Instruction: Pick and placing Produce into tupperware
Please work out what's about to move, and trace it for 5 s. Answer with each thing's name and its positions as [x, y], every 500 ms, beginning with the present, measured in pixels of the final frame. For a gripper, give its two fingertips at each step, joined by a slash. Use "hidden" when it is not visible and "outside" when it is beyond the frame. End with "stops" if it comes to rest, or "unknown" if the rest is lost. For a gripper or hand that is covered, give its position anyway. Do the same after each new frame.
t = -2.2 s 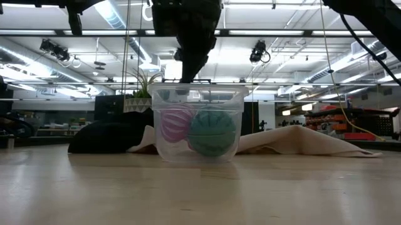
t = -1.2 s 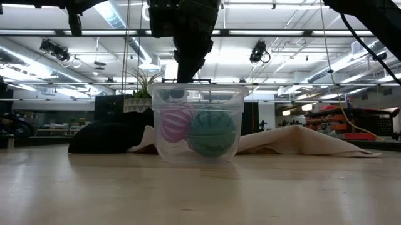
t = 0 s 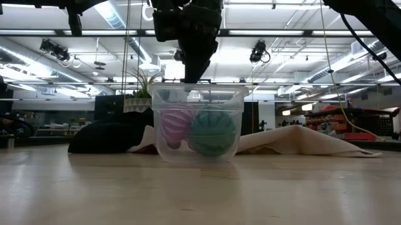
robot's left gripper: outside outside [111, 0]/outside [111, 1]/outside [111, 1]/outside [111, 3]/[111, 0] [112, 7]/[112, 4] [112, 12]/[112, 9] stops
robot's right gripper: [189, 88]/[188, 91] [194, 47]/[194, 48] [273, 8]/[273, 8] [327, 39]/[327, 39] [324, 44]/[324, 44] [328, 42]/[328, 42] [329, 42]/[329, 42] [315, 36]/[315, 36] [311, 28]/[311, 28] [309, 40]/[309, 40] [311, 56]/[311, 56]

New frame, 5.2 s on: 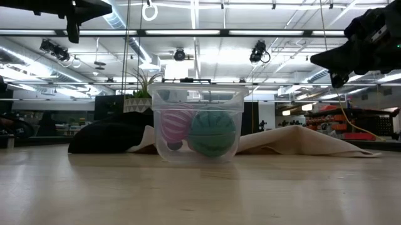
robot's left gripper: [112, 12]/[112, 9] outside outside outside outside [100, 10]/[100, 10] [109, 49]/[109, 49] [109, 61]/[108, 61] [109, 59]/[109, 58] stops
robot's right gripper: [309, 62]/[309, 62] [307, 74]/[306, 75] stops

